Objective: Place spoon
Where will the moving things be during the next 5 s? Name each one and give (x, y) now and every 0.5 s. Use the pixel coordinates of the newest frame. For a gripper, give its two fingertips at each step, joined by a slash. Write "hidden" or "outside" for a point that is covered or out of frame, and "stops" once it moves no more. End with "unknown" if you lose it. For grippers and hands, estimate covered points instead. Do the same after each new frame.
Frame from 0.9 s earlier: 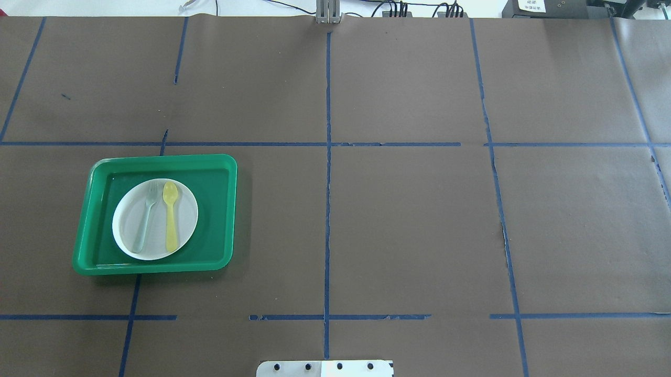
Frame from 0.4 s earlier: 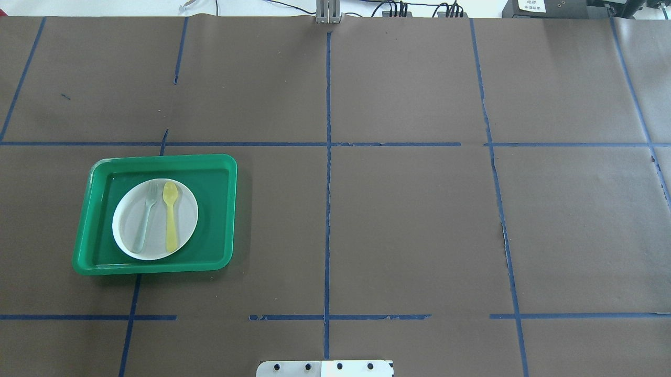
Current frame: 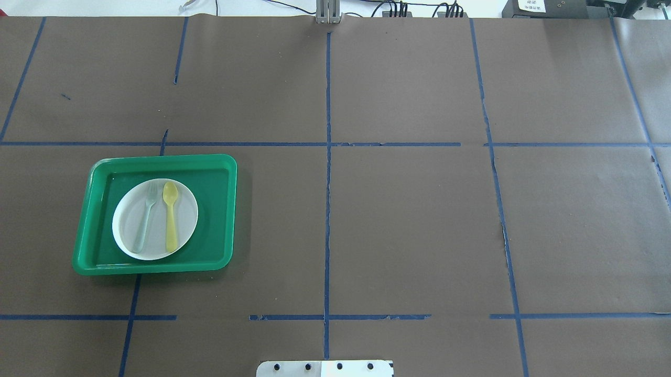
yellow plastic spoon: (171, 214) (171, 214) (171, 214) (171, 214) (171, 214) (171, 214) (172, 214) (171, 208) (196, 198) (211, 202) (213, 203)
robot's left gripper: outside outside (78, 176)/(119, 177) (136, 200)/(174, 197) (158, 207)/(186, 205) (163, 213)/(184, 212) (168, 214)/(179, 214) (169, 210)/(175, 209) (197, 197)/(203, 197) (205, 201)/(212, 200) (180, 196)/(219, 195)

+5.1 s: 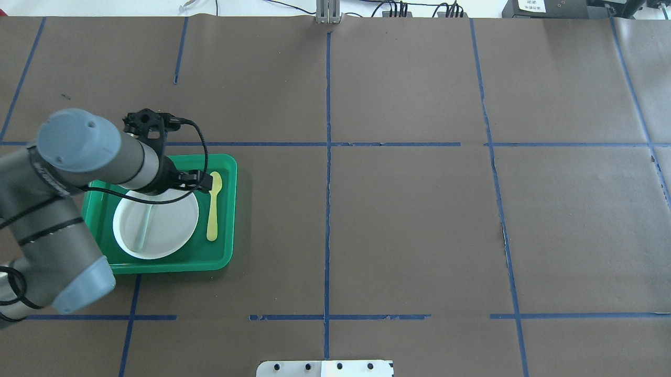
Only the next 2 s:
robot's left gripper: (163, 186)/(204, 186) outside/(38, 148) outside outside outside

